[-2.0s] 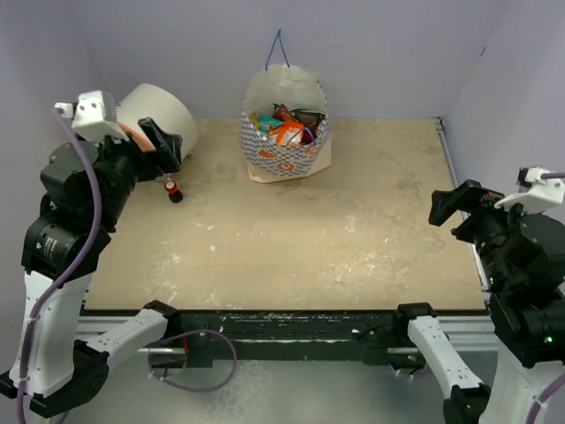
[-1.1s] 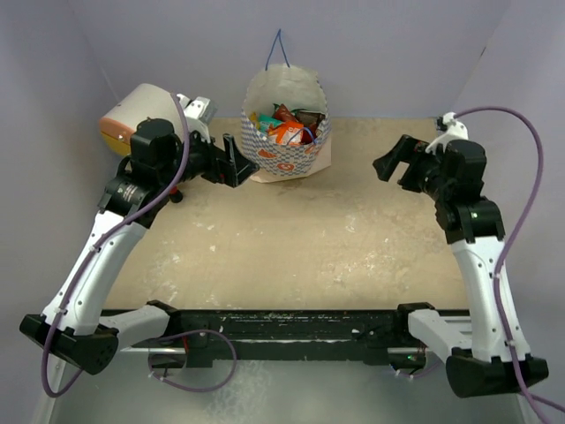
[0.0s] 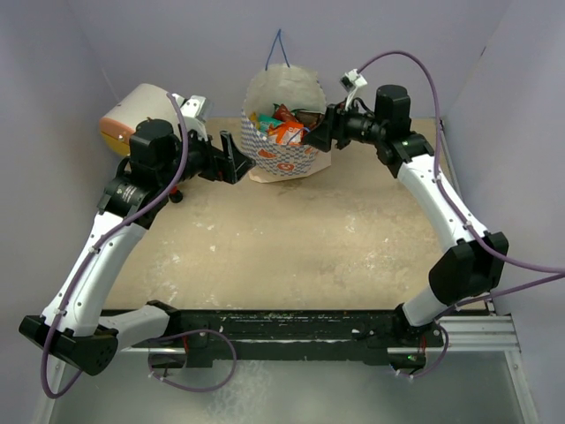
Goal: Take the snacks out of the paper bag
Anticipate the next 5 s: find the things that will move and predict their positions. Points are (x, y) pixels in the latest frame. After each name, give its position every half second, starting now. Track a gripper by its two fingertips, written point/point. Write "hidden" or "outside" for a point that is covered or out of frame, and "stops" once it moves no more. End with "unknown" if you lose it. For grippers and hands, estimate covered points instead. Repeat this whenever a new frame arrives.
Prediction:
blue checkered paper bag: (286, 126) (286, 126) (292, 146) (291, 166) (291, 166) (291, 166) (291, 166) (288, 167) (268, 176) (257, 182) (255, 184)
orange snack packet: (287, 135) (287, 136) (277, 160) hidden (273, 179) (273, 179) (273, 179) (270, 180) (251, 183) (242, 187) (241, 188)
teal snack packet: (269, 125) (269, 125) (269, 151) (281, 161) (276, 163) (276, 163) (276, 163) (274, 164) (261, 171) (257, 176) (257, 178)
robot's left gripper: (226, 153)/(254, 161) (223, 155)/(251, 161) (205, 177)/(234, 177) (186, 212)/(212, 201) (216, 206)/(240, 194) (234, 198)/(256, 189) (239, 184)/(247, 183) (233, 178)/(233, 178) (197, 175)/(197, 175) (186, 178)/(196, 171) (188, 190)/(201, 177)
robot's right gripper: (302, 139)/(314, 132) (298, 148)/(298, 148) (260, 192)/(260, 192) (213, 221)/(225, 215) (287, 206)/(319, 195) (323, 135)/(358, 139) (331, 104)/(354, 109) (325, 98)/(332, 99) (305, 114)/(305, 114) (294, 134)/(294, 134) (293, 136)/(293, 136)

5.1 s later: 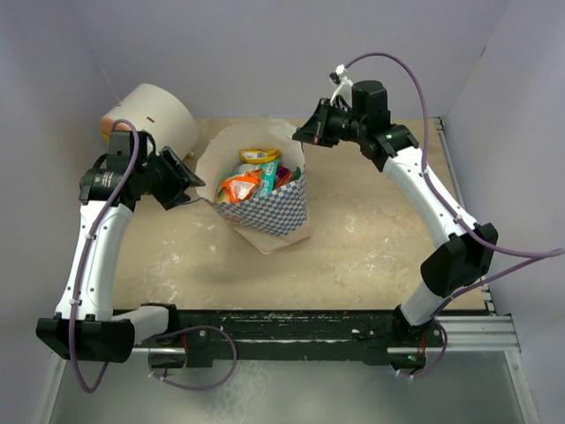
blue checkered paper bag: (255, 184) (251, 187) (221, 207) (219, 214) (227, 192) (230, 190) (239, 197) (246, 206) (248, 211) stops
orange snack packet: (241, 188) (236, 193) (208, 203) (209, 201) (238, 188) (249, 188) (255, 194) (262, 201) (266, 208) (267, 213) (266, 216)
teal snack packet: (257, 178) (253, 182) (228, 202) (227, 210) (230, 185) (234, 179) (240, 185) (246, 191) (249, 196) (250, 200) (250, 203)
robot's left gripper: (191, 196)/(203, 183) (187, 174)/(187, 174) (164, 156)/(164, 156) (193, 141)/(193, 141) (207, 101)/(207, 101) (234, 110)/(234, 110) (268, 149)/(268, 149) (279, 179)/(279, 179) (273, 170)/(273, 170) (265, 167)/(265, 167) (266, 165)/(266, 165)
robot's right gripper: (293, 136)/(293, 136) (292, 138)/(292, 138) (254, 174)/(254, 174) (264, 193)/(264, 193) (264, 191)/(264, 191) (274, 220)/(274, 220) (289, 247)/(293, 245) (309, 235)/(328, 227) (283, 202)/(300, 191) (239, 189)/(254, 190) (228, 185)/(240, 193)

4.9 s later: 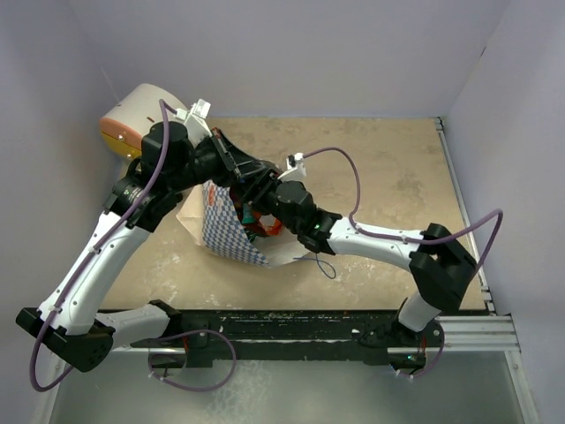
blue checkered paper bag: (246, 215) (245, 215) (238, 210) (242, 214) (242, 215) (245, 225) stops
small green snack packet: hidden hidden hidden hidden (255, 207) (268, 213) (281, 228) (323, 235) (378, 232) (388, 228) (403, 231)
orange snack packet: (267, 216) (265, 217) hidden (266, 220) (271, 223) (267, 243) stops
teal snack packet: (250, 202) (249, 204) hidden hidden hidden (256, 209) stops
robot's left gripper: (265, 165)/(265, 165) (267, 167)/(267, 167) (263, 169)/(263, 169) (262, 172)/(262, 172) (269, 185)/(269, 185) (249, 199)/(249, 199) (245, 198)/(245, 198) (241, 196)/(241, 196) (241, 200)/(241, 200) (245, 201)/(245, 201) (241, 195)/(241, 195)
robot's right gripper: (230, 185)/(242, 192) (217, 173)/(228, 182) (206, 173)/(209, 176) (228, 183)/(228, 183) (257, 197)/(257, 197) (269, 196)/(269, 196) (271, 206)/(271, 206) (317, 222)/(317, 222) (382, 207)/(382, 207) (406, 205)/(406, 205) (418, 209)/(418, 209)

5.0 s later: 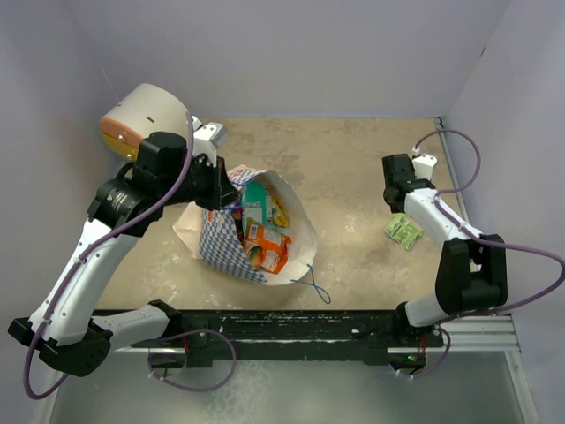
blue checkered paper bag: (247, 228) (247, 227) (245, 225) (245, 226) (245, 226) (240, 221) (240, 218) (242, 219) (244, 221) stops
orange snack packet: (266, 247) (266, 246) (265, 246) (265, 246) (267, 248) (267, 249) (280, 241) (314, 230) (352, 213) (370, 191) (375, 179)
robot's left gripper: (241, 195)/(241, 195) (241, 195)/(241, 195) (240, 194)/(240, 194) (238, 197)/(238, 197) (238, 198)/(238, 198) (237, 196)/(237, 196) (228, 193)/(228, 193) (227, 194)/(227, 194) (224, 196)/(224, 196) (231, 201)/(231, 201) (230, 203)/(230, 203)
robot's right gripper: (415, 207)/(415, 207) (365, 178)/(379, 182) (276, 244)/(286, 224) (252, 240)/(265, 214) (243, 230)/(257, 217) (250, 222)/(250, 222) (263, 212)/(263, 212) (298, 190)/(298, 190) (364, 172)/(364, 172) (373, 167)/(378, 168) (362, 149)/(377, 153)

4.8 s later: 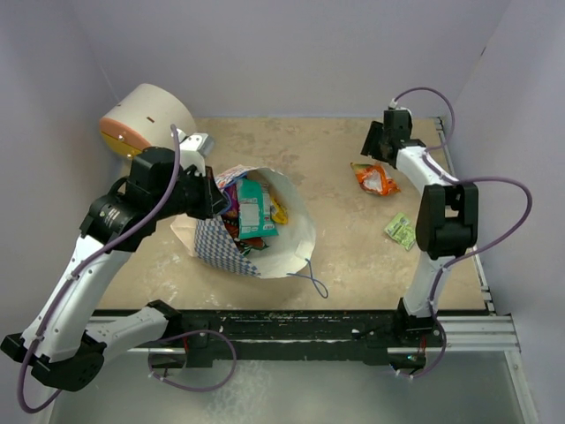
orange snack packet: (375, 179) (375, 179) (378, 189) stops
robot's left gripper: (230, 203)/(230, 203) (230, 203)/(230, 203) (230, 202)/(230, 202) (228, 202)/(228, 202) (233, 211)/(233, 211) (231, 218)/(231, 218) (233, 214)/(233, 214) stops
robot's right gripper: (365, 151)/(382, 156) (362, 150)/(376, 154) (360, 169)/(375, 173) (372, 149)/(396, 153) (305, 215)/(325, 209) (253, 237)/(276, 229) (244, 220)/(262, 216) (234, 210)/(250, 206) (244, 212)/(262, 206) (259, 206)/(277, 203) (245, 202)/(263, 200)

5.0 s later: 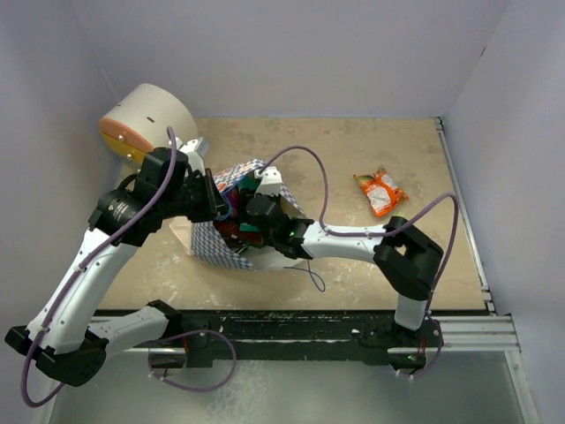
blue checkered paper bag: (240, 218) (239, 216) (240, 217) (239, 212) (239, 212) (238, 209) (236, 206) (236, 206) (238, 209) (238, 209) (241, 217)
teal snack packet: (256, 202) (255, 200) (256, 208) (337, 179) (380, 179) (394, 182) (390, 181) (386, 183) (381, 186) stops
robot's left gripper: (232, 210)/(232, 210) (232, 207)/(232, 207) (234, 201)/(234, 201) (239, 193)/(239, 193) (234, 191)/(234, 191) (235, 189)/(235, 189) (236, 187)/(236, 187) (237, 190)/(237, 190) (239, 190)/(239, 190) (239, 194)/(239, 194) (236, 196)/(236, 196)
robot's right gripper: (243, 202)/(261, 199) (247, 199)/(247, 199) (260, 206)/(260, 206) (347, 189)/(347, 189) (385, 164)/(385, 164) (385, 167)/(385, 167) (370, 181)/(370, 181) (362, 190)/(368, 186) (352, 177)/(379, 167) (295, 207)/(316, 191) (253, 231)/(263, 209)

